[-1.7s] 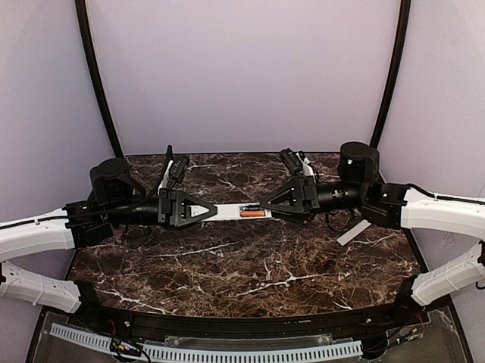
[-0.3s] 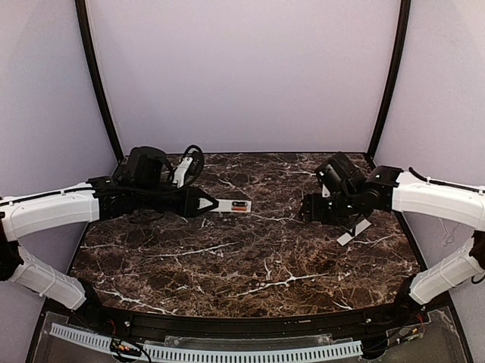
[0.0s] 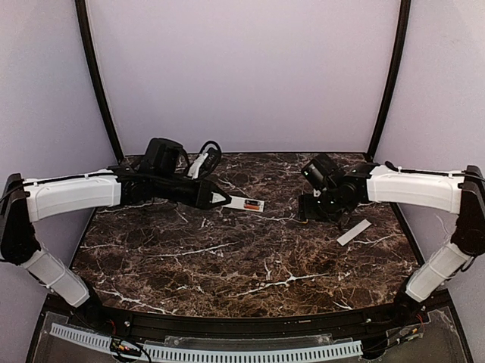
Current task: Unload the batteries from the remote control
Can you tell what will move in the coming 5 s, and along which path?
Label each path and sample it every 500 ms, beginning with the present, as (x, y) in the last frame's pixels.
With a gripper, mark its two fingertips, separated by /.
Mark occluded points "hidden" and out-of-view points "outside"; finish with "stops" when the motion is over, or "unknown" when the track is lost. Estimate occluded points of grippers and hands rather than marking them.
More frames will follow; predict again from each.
white remote control: (238, 203) (240, 224) (241, 241) (237, 246) stops
orange battery: (252, 207) (254, 229) (255, 245) (251, 246) stops
yellow-handled screwdriver: hidden hidden hidden hidden (304, 213) (304, 213) hidden hidden (254, 200) (246, 211) (235, 228)
robot's left gripper: (225, 200)/(230, 200) (229, 230)/(234, 229) (230, 239)/(236, 236) (216, 249)/(232, 243) (197, 246)/(219, 244) (168, 238)/(191, 240) (154, 239)/(176, 240) (157, 239)/(178, 242) (179, 227)/(194, 228) (205, 213)/(211, 211) (214, 216)/(214, 214)
robot's right gripper: (300, 214)/(322, 215) (297, 213)/(317, 213) (296, 219)/(315, 221) (297, 220)/(316, 223) (294, 220)/(315, 222) (299, 218)/(316, 217) (303, 219)/(310, 218) (303, 221)/(306, 220) (281, 213)/(283, 213) (263, 237)/(264, 236) (259, 252)/(258, 250)

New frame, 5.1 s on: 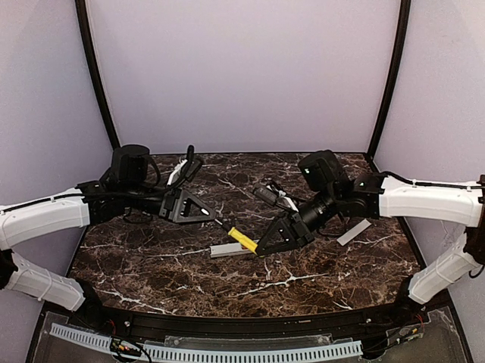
yellow-handled screwdriver: (233, 232) (231, 235) (231, 238) (233, 234) (238, 223) (243, 211) (247, 208) (250, 208) (250, 205) stops
robot's left gripper: (215, 218)/(215, 216) (218, 230)/(217, 229) (218, 229)/(218, 229) (218, 231)/(218, 231) (223, 221)/(223, 221) (225, 206)/(225, 205) (231, 201)/(231, 200) (235, 204)/(235, 203) (236, 197)/(236, 197) stops
robot's right gripper: (257, 253)/(257, 251) (255, 255)/(254, 254) (256, 258)/(256, 257) (255, 258)/(255, 256) (255, 225)/(259, 218) (256, 207)/(260, 205) (257, 202)/(259, 201) (255, 207)/(257, 206) stops

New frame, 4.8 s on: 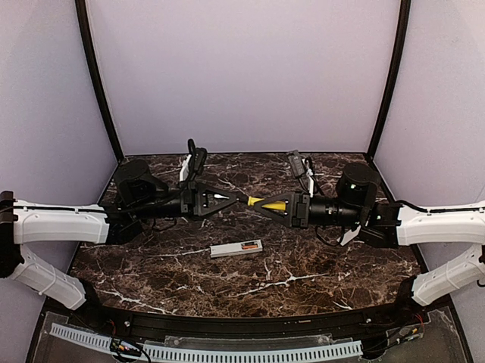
yellow-handled screwdriver: (251, 201) (249, 201) (248, 200) (248, 200) (248, 205) (263, 210) (284, 214) (301, 219) (309, 224) stops
robot's left gripper: (235, 197)/(235, 197) (233, 198)/(233, 197) (232, 197)/(232, 197) (232, 197)/(232, 197) (230, 202)/(230, 200) (203, 211)/(217, 216) (197, 224)/(215, 242) (212, 234)/(228, 247) (220, 241)/(233, 250) (223, 254)/(235, 265) (216, 260)/(232, 275)
robot's right gripper: (255, 207)/(257, 205) (254, 204)/(256, 203) (252, 204)/(253, 203) (252, 204)/(253, 204) (251, 207)/(252, 206) (267, 211)/(269, 211) (284, 220)/(287, 219) (304, 222)/(306, 221) (312, 226)/(314, 226) stops

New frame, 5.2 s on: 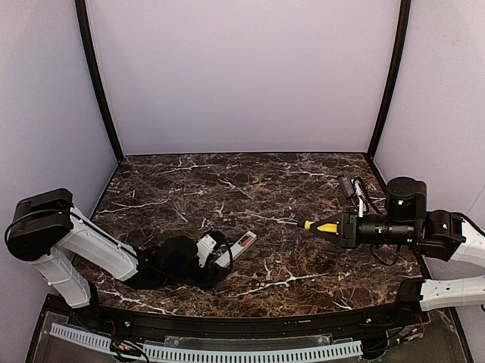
white remote control: (236, 249) (236, 249) (236, 248) (237, 243) (235, 230) (231, 225) (234, 233) (236, 241) (237, 249) (239, 257) (239, 257)
orange battery: (247, 241) (247, 241) (247, 241) (248, 236) (246, 225) (243, 220) (246, 229) (248, 238) (250, 247) (251, 256) (252, 257)
yellow-handled screwdriver: (309, 225) (308, 228) (306, 233) (306, 233) (304, 228) (300, 221) (299, 225) (289, 233) (277, 240) (266, 248) (264, 250)
robot's left gripper: (213, 256)/(228, 271) (218, 252)/(232, 265) (220, 252)/(232, 262) (223, 252)/(230, 258) (223, 229)/(231, 235) (214, 230)/(220, 237) (220, 231)/(226, 238) (220, 245)/(225, 254) (224, 253)/(227, 261) stops
robot's right gripper: (311, 227)/(314, 227) (311, 230)/(313, 230) (308, 235)/(311, 234) (308, 235)/(311, 234) (306, 228)/(309, 228) (302, 220)/(306, 220) (301, 225)/(305, 225) (285, 236)/(289, 235) (270, 240)/(274, 239) (263, 250)/(268, 249) (261, 252)/(266, 251)

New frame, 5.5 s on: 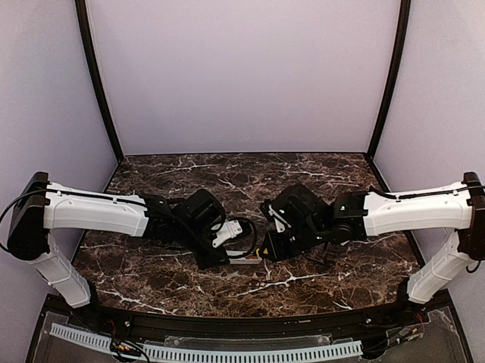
white remote control: (239, 257) (239, 257) (240, 258) (240, 258) (240, 258) (239, 255) (237, 253) (238, 253) (238, 250) (239, 229) (249, 214)
orange battery: (252, 257) (252, 257) (253, 258) (254, 258) (255, 258) hidden hidden (271, 260) stops
yellow-handled screwdriver: (263, 252) (263, 252) (263, 253) (263, 253) (262, 253) (266, 252) (271, 252) (280, 254) hidden (294, 237) (300, 225)
robot's left gripper: (224, 254)/(227, 263) (224, 253)/(227, 262) (224, 253)/(228, 262) (224, 253)/(228, 262) (224, 252)/(228, 261) (224, 252)/(228, 261) (223, 250)/(227, 259) (223, 251)/(227, 260) (223, 249)/(227, 258) (218, 227)/(222, 238) (228, 210)/(231, 222)
robot's right gripper: (261, 253)/(265, 252) (261, 253)/(265, 252) (263, 253)/(268, 252) (263, 253)/(268, 252) (262, 253)/(267, 252) (266, 250)/(271, 249) (274, 253)/(279, 252) (283, 256)/(288, 254) (286, 254)/(291, 252) (294, 238)/(299, 236) (303, 226)/(308, 225)

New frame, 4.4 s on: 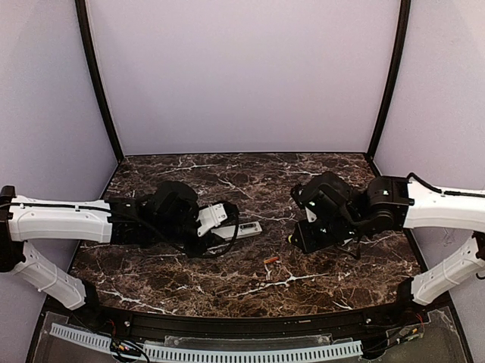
white remote control: (237, 231) (249, 216) (246, 197) (243, 186) (248, 190) (251, 201) (251, 203) (251, 205) (251, 206) stops
yellow-handled screwdriver: (293, 239) (301, 226) (296, 215) (289, 198) (300, 180) (296, 189) (298, 193) (299, 194) (295, 196) (294, 199) (293, 199)
robot's left gripper: (218, 230)/(222, 240) (227, 212)/(230, 224) (225, 198)/(230, 210) (225, 190)/(231, 200) (229, 192)/(234, 203) (233, 203)/(237, 214) (233, 203)/(237, 214) (233, 206)/(237, 217) stops
robot's right gripper: (293, 240)/(298, 238) (302, 228)/(307, 226) (296, 215)/(300, 215) (289, 198)/(293, 199) (301, 180)/(306, 181) (297, 189)/(302, 189) (298, 194)/(303, 194) (300, 193)/(305, 193) (297, 197)/(302, 197) (293, 201)/(298, 201) (292, 202)/(297, 202)

